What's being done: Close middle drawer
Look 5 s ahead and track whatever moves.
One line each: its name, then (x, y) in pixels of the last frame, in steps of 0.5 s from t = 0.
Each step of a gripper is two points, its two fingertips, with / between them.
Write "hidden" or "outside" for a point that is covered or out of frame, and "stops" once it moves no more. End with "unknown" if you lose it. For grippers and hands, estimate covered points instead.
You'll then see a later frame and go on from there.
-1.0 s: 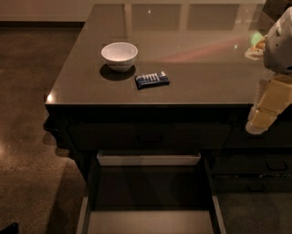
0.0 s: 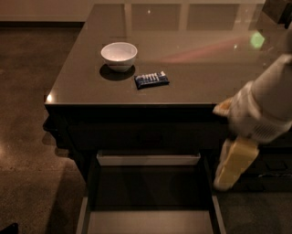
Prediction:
robot gripper: (214, 110)/(220, 187) (205, 134)/(213, 211) (195, 158)/(205, 232) (187, 191)/(198, 232) (180, 205)/(191, 232) (176, 217)/(188, 232) (177, 232)/(188, 232) outside outside outside outside

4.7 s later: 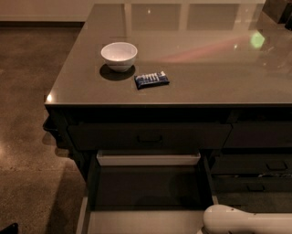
dark gray drawer: (150, 199) (150, 197) (150, 194) (149, 178) (149, 173) (149, 171) (149, 165) (149, 160) (149, 156) (148, 152) (148, 146)
robot gripper: outside outside outside (170, 226)/(179, 232) (174, 214)/(180, 232) (178, 200)/(181, 232) (177, 192)/(179, 232) (175, 186)/(177, 229) (173, 180)/(175, 224) (175, 174)/(175, 217) (178, 165)/(177, 207)

